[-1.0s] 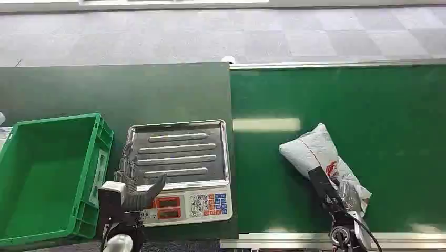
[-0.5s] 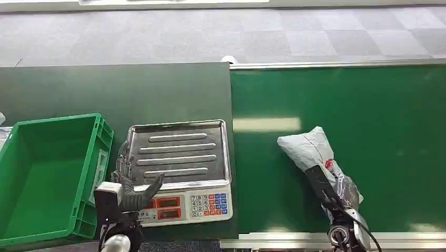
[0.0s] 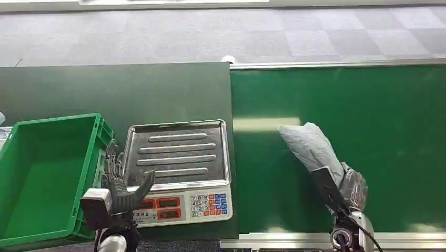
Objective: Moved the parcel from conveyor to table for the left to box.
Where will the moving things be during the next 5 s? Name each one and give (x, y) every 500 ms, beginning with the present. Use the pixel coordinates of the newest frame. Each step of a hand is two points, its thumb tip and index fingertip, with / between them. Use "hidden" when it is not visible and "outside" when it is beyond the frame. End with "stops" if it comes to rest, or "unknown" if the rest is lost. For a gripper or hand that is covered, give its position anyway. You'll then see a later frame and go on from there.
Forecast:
grey plastic parcel with red print: (318, 159) (274, 119) (232, 122) (191, 154) (176, 167) (179, 168) (180, 168) (180, 168) (179, 167) (178, 164) (174, 161)
left robot hand: (153, 171)/(113, 140) (129, 159)/(80, 136) (119, 151)/(65, 132) (118, 146)/(62, 128) (119, 146)/(65, 127) (123, 148)/(70, 130) (129, 155)/(77, 134) (159, 170)/(117, 130) (197, 196)/(178, 145) (202, 198)/(191, 149) (187, 186)/(174, 144)
right robot hand: (322, 171)/(340, 165) (303, 139)/(312, 128) (266, 137)/(266, 123) (216, 154)/(208, 139) (207, 163)/(203, 133) (225, 168)/(233, 114) (261, 167)/(281, 115) (280, 171)/(307, 127) (285, 176)/(313, 133) (286, 182)/(315, 140) (288, 182)/(318, 141)

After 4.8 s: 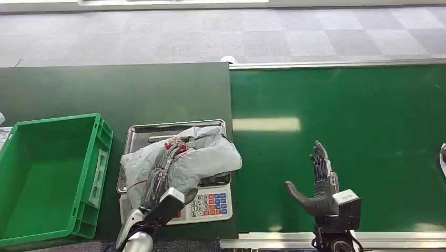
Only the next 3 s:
grey plastic parcel with red print: (176, 164) (171, 156) (165, 149) (159, 142) (106, 139) (54, 136) (22, 134)
white plastic parcel with red dot: (444, 160) (442, 163) (440, 166) (438, 168) (436, 169) (434, 169) (432, 169)
left robot hand: (196, 190)/(184, 143) (174, 181)/(160, 145) (152, 172)/(136, 147) (130, 163)/(111, 149) (82, 170)/(69, 154) (34, 178)/(27, 159) (6, 182)/(1, 162)

